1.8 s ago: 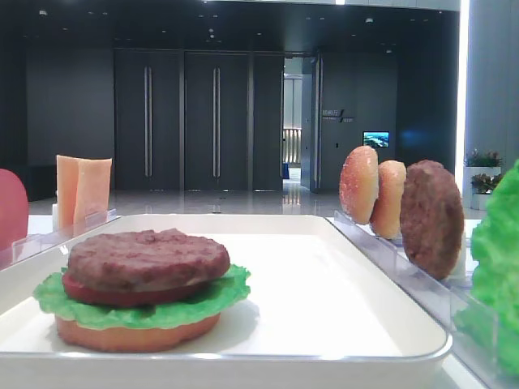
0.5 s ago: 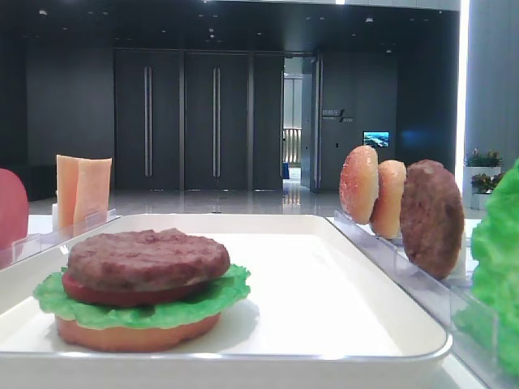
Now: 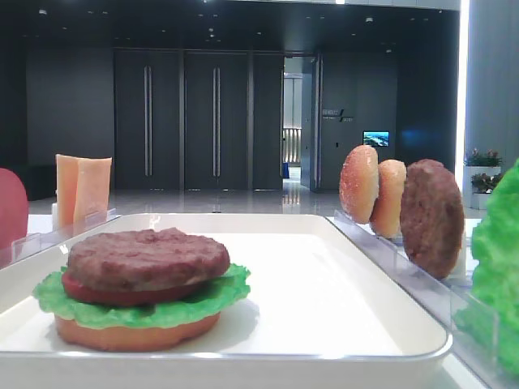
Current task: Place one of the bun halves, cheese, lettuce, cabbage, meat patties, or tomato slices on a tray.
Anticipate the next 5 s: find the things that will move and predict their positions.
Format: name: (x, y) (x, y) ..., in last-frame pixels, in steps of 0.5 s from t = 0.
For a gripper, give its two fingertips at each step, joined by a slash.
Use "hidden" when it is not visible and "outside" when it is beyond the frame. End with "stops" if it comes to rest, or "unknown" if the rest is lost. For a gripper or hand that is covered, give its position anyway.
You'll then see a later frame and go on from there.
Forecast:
orange cheese slice: (92, 195) (92, 195) (92, 195) (92, 195) (92, 195) (92, 195) (92, 195) (93, 191) (94, 186) (96, 179) (113, 113)
robot's left gripper: outside outside outside/(39, 106) (46, 113)/(97, 116) (70, 145)/(121, 148) (83, 168)/(133, 170) (91, 189)/(130, 191) (93, 193)/(111, 194) (88, 194)/(91, 194) (95, 171)/(98, 171) (112, 97)/(115, 97)

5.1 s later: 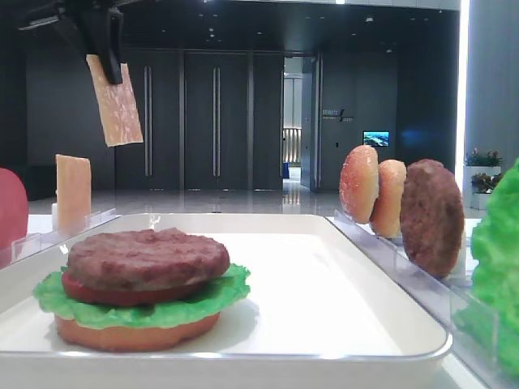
orange cheese slice: (115, 102) (133, 113) (156, 128) (179, 143) (196, 155) (176, 158) (167, 180) (157, 199) (141, 217) (138, 224) (132, 236)
robot's left gripper: (110, 93)/(114, 92) (140, 106)/(144, 104) (259, 112)/(264, 107) (234, 114)/(240, 109) (230, 146)/(235, 141) (200, 146)/(204, 141) (195, 187)/(199, 182) (183, 194)/(187, 189) (157, 232)/(162, 227) (140, 246)/(172, 218) (87, 264)/(173, 195)

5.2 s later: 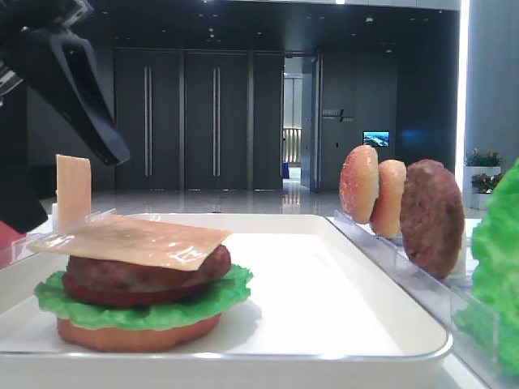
robot's left gripper: (58, 255)/(148, 191) outside outside outside stops

